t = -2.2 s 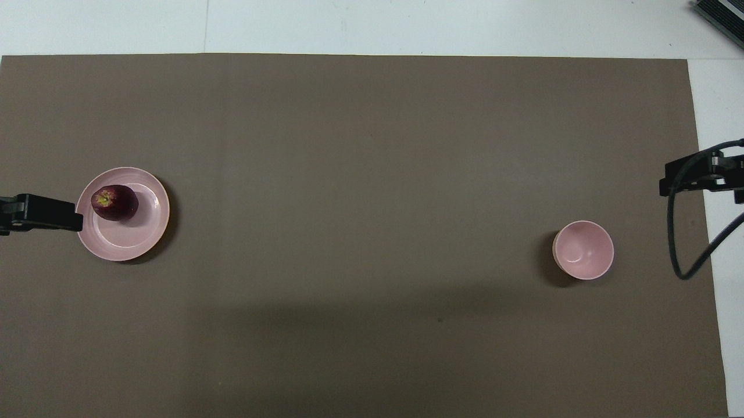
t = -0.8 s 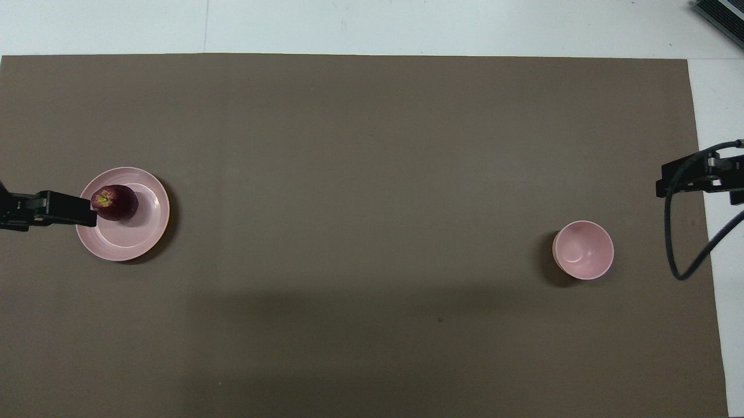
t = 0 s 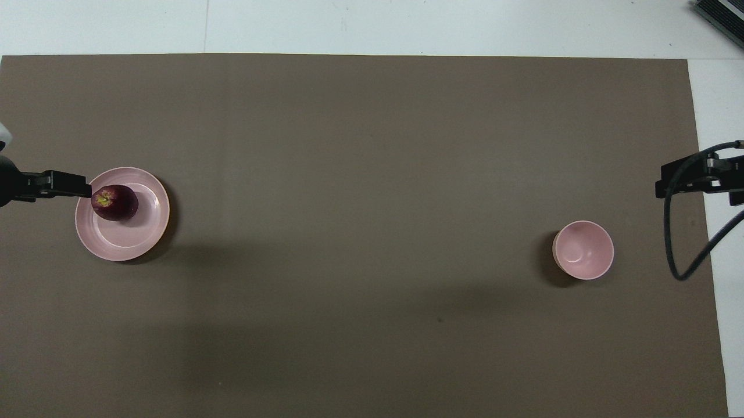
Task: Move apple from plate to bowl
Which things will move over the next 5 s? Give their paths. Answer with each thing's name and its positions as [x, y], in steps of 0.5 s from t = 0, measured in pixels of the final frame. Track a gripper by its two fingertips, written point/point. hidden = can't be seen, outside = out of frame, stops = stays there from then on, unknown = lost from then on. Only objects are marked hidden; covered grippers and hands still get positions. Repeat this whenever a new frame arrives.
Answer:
dark red apple: [114, 202] [114, 202] [114, 202] [114, 202] [114, 202] [115, 202] [114, 201] [113, 192] [111, 180] [117, 187] [157, 201]
robot's left gripper: [98, 184]/[48, 188] [115, 182]/[70, 187] [126, 187]/[84, 191] [129, 187]/[88, 192] [136, 195]/[96, 200] [133, 195]/[103, 199] [129, 194]/[99, 197] [127, 174]/[100, 181] [123, 167]/[104, 182] [144, 177]/[135, 195] [189, 196]/[184, 215]
robot's right gripper: [732, 197]/[662, 190] [732, 198]/[662, 191] [734, 198]/[664, 191] [733, 199]/[663, 192] [730, 208]/[660, 201] [718, 214]/[651, 207] [679, 226]/[618, 216] [615, 246]/[558, 228] [564, 247]/[507, 230] [542, 252]/[486, 233] [485, 260]/[440, 222]

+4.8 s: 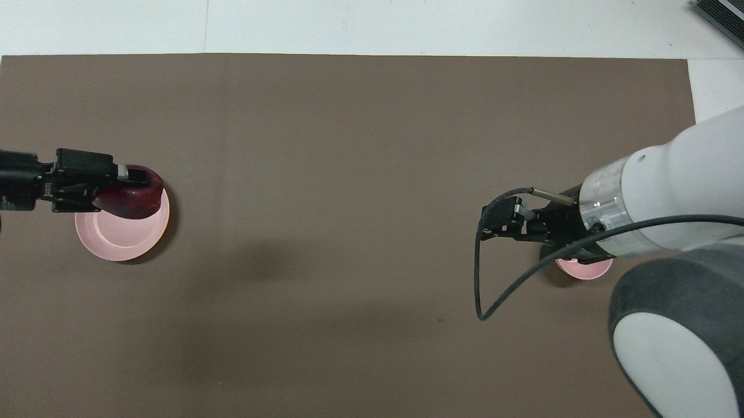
dark red apple: [128, 193] [204, 216] [287, 215] [304, 221] [311, 224] [315, 228] [315, 231] [313, 233] [309, 237] [354, 235] [390, 223]
robot's left gripper: [168, 190]/[162, 209] [227, 198]/[222, 219] [308, 199]/[296, 218] [324, 206]/[310, 224] [331, 211]/[317, 229] [335, 213]/[320, 231] [334, 217]/[319, 235] [333, 217]/[318, 235] [329, 215]/[306, 239] [309, 213]/[276, 235] [268, 227]/[220, 242]
robot's right gripper: [508, 260]/[457, 230] [439, 261]/[407, 207] [365, 258]/[365, 193] [335, 262]/[342, 202] [330, 266]/[333, 204] [329, 265]/[330, 202] [324, 260]/[323, 209] [323, 260]/[322, 209] [320, 263]/[319, 213] [360, 261]/[352, 212] [417, 240]/[401, 192]

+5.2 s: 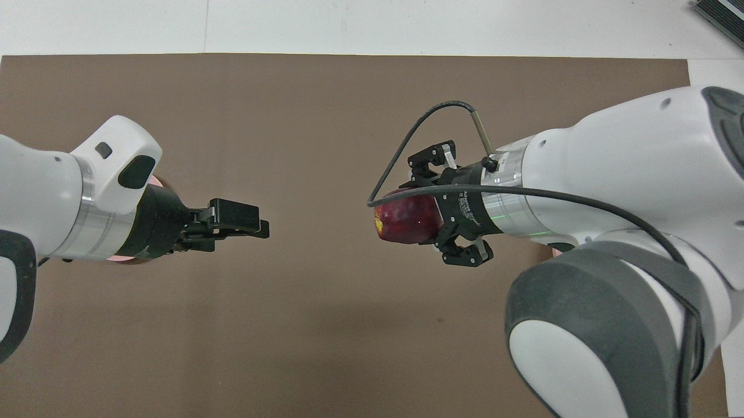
dark red apple: [408, 217] [441, 207] [580, 204] [625, 211] [634, 221] [603, 236] [578, 247] stops
robot's left gripper: [241, 233]/[187, 244] [156, 229]/[94, 231] [88, 228]/[25, 223] [73, 212]/[7, 206] stops
robot's right gripper: [445, 225]/[423, 180] [523, 203]/[487, 170] [615, 195]/[567, 180] [676, 207]/[630, 196] [617, 220]/[581, 210] [597, 235]/[565, 225] [592, 245]/[561, 231] [610, 238]/[569, 221] [652, 212]/[601, 200] [691, 187]/[633, 181] [703, 191]/[641, 186]

